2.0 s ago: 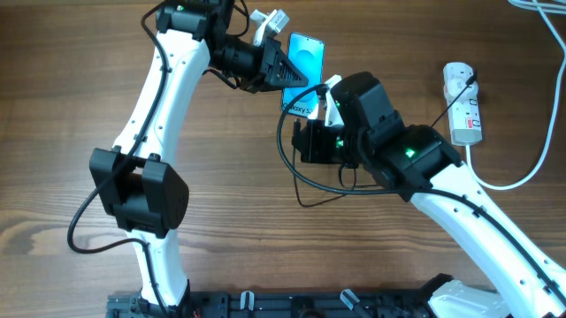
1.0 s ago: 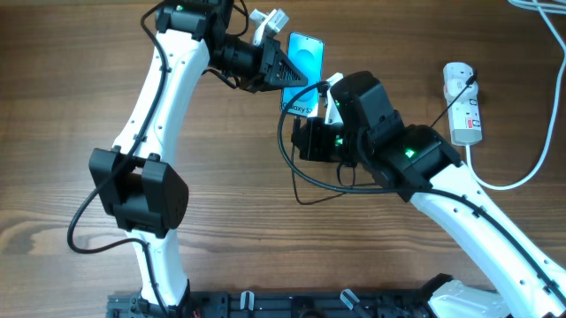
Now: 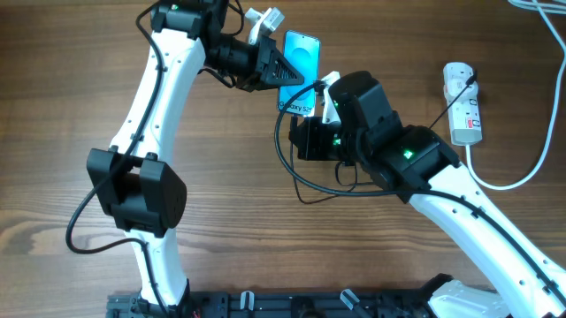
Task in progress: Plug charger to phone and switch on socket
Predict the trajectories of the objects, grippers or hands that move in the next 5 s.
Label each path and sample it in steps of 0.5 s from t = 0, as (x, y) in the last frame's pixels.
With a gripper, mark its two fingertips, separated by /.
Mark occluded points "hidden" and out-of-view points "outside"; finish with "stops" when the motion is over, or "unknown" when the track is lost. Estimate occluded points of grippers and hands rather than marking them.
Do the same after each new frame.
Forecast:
blue-screen Galaxy phone: (299, 73) (296, 73) (294, 83) (291, 98) (290, 117) (291, 130) (291, 140) stops
black charger cable plug: (294, 122) (292, 122) (290, 129) (288, 142) (290, 157) (290, 167) (291, 175) stops
robot's left gripper: (301, 82)/(302, 82) (299, 82)/(299, 82) (299, 85)/(299, 84) (285, 93)/(286, 93) (291, 125)/(291, 125) (292, 140)/(292, 140) (292, 143)/(298, 142) (288, 145)/(297, 143) (280, 147)/(296, 143) (276, 147)/(296, 143) (230, 108)/(264, 98)
robot's right gripper: (293, 133)/(294, 133) (292, 132)/(292, 132) (288, 123)/(297, 122) (298, 147)/(342, 151) (307, 153)/(353, 160) (297, 155)/(340, 162) (290, 154)/(333, 160) (291, 155)/(334, 161) (292, 158)/(335, 164) (296, 164)/(340, 168) (324, 157)/(370, 164)

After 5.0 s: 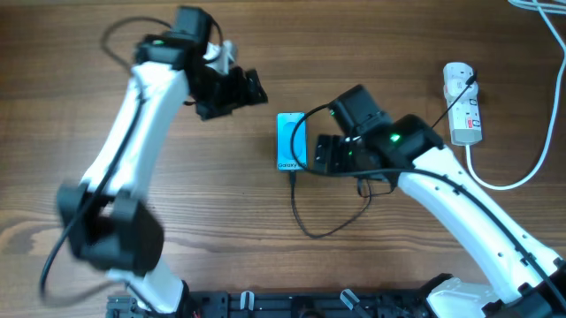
robot's left gripper: (234, 113)/(267, 103) (185, 120)/(235, 118) (183, 141)/(233, 138) stops
robot's right gripper: (320, 160)/(366, 165) (380, 131)/(425, 148) (360, 122)/(402, 139) (350, 102)/(390, 121) (357, 102)/(397, 124) (379, 93)/(419, 116) (475, 86)/(508, 121) (508, 89)/(539, 123) (490, 100)/(523, 127) (483, 97)/(514, 123) (478, 101)/(509, 127)

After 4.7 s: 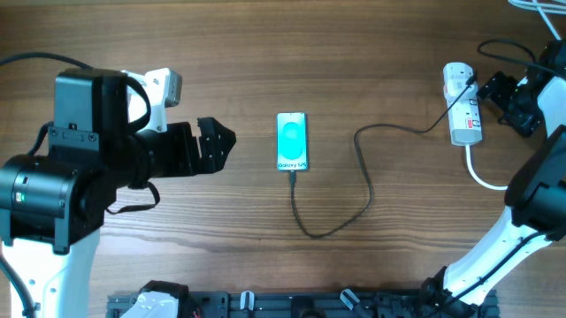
robot's right gripper: (482, 97)/(513, 123) (478, 100)/(509, 125) (477, 100)/(507, 125) (474, 101)/(503, 126) (471, 104)/(500, 129) (468, 114)/(499, 142) (459, 107)/(505, 133) (425, 150)/(475, 163) (416, 146)/(465, 160) (430, 137)/(484, 143) (419, 141)/(471, 141)

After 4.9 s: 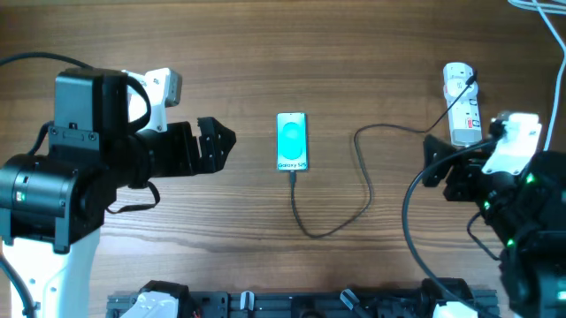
robot's right gripper: (427, 138)/(481, 140) (408, 161)/(457, 154) (398, 165)/(447, 151) (398, 163)/(446, 152) (402, 161)/(450, 152) (403, 163)/(449, 160) (403, 164)/(452, 159) stops

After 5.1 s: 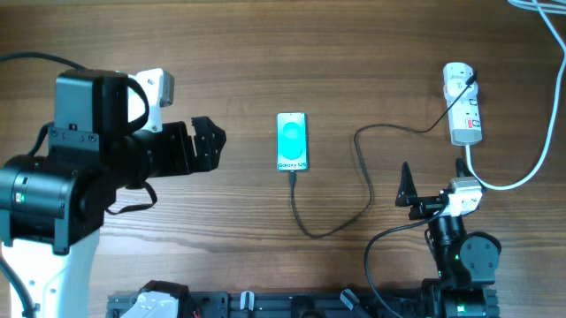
robot's left gripper: (170, 142)/(223, 137) (166, 156)/(218, 154) (151, 168)/(204, 167) (164, 165)/(212, 170) (166, 163)/(214, 169) (169, 155)/(216, 165) (157, 156)/(205, 163) (153, 155)/(202, 162) (151, 155)/(200, 161) (156, 170)/(202, 169) (157, 168)/(204, 170)

